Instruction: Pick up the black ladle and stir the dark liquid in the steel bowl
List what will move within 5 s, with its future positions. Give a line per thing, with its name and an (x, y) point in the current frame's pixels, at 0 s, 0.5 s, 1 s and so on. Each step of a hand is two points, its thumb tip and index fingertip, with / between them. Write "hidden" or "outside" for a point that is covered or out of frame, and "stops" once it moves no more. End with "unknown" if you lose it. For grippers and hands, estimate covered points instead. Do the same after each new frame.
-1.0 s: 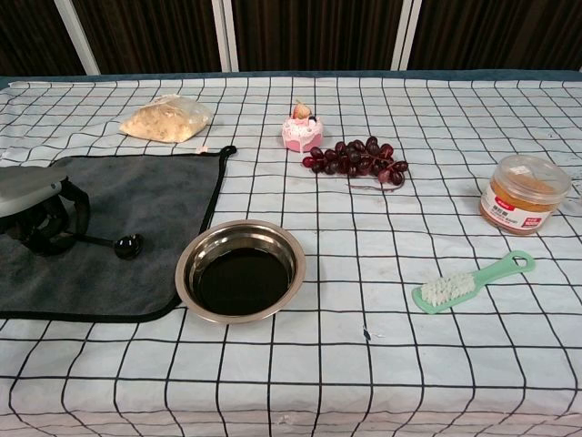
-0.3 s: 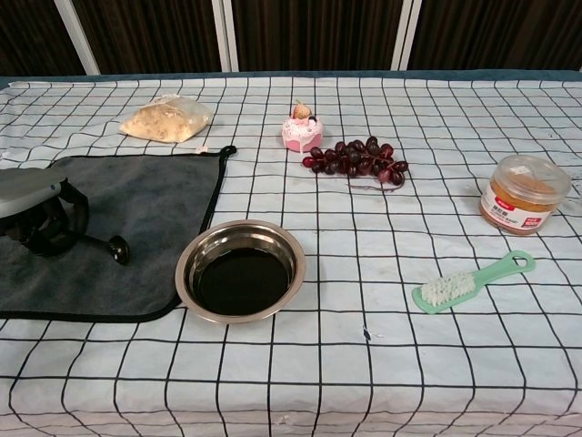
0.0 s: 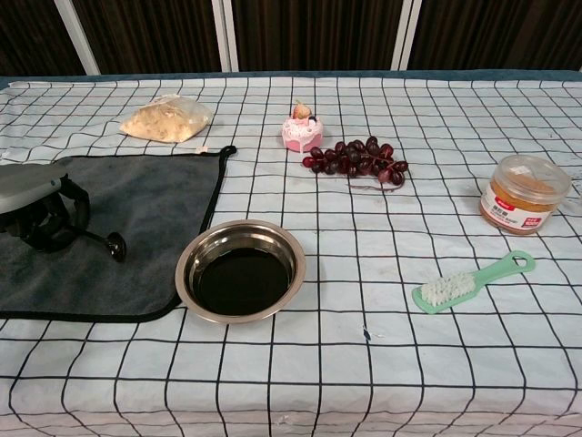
black ladle: (96, 238) (105, 218) (182, 149) (269, 187) (264, 221) (254, 218) (272, 234) (282, 258) (245, 268) (230, 259) (269, 256)
five-fingered robot hand: (71, 236)/(80, 228) (81, 215)/(90, 208) (156, 126)/(166, 119) (256, 147)/(270, 141) (256, 184)/(270, 178) (250, 187)/(264, 180) (271, 203)/(284, 197) (291, 226)/(304, 219) (254, 233)/(268, 226) (234, 219)/(247, 213) (275, 215)/(289, 209)

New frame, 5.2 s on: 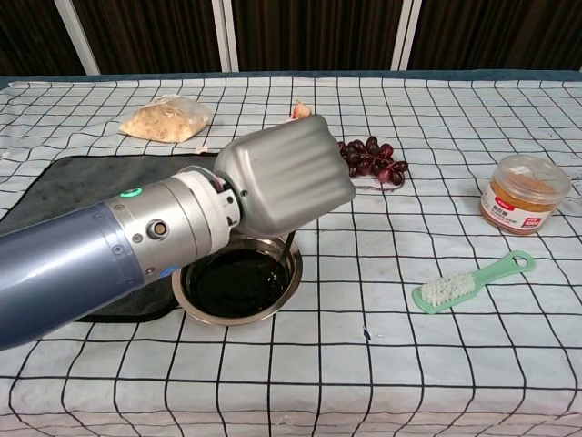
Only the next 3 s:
black ladle: (285, 255) (234, 268) (229, 253) (237, 240) (240, 230) (244, 220) (248, 244)
five-fingered robot hand: (292, 214)/(306, 208) (240, 225)/(254, 218) (236, 208)/(250, 202) (243, 194)/(256, 187) (245, 183)/(258, 176) (249, 170)/(262, 164) (226, 177)/(282, 143)

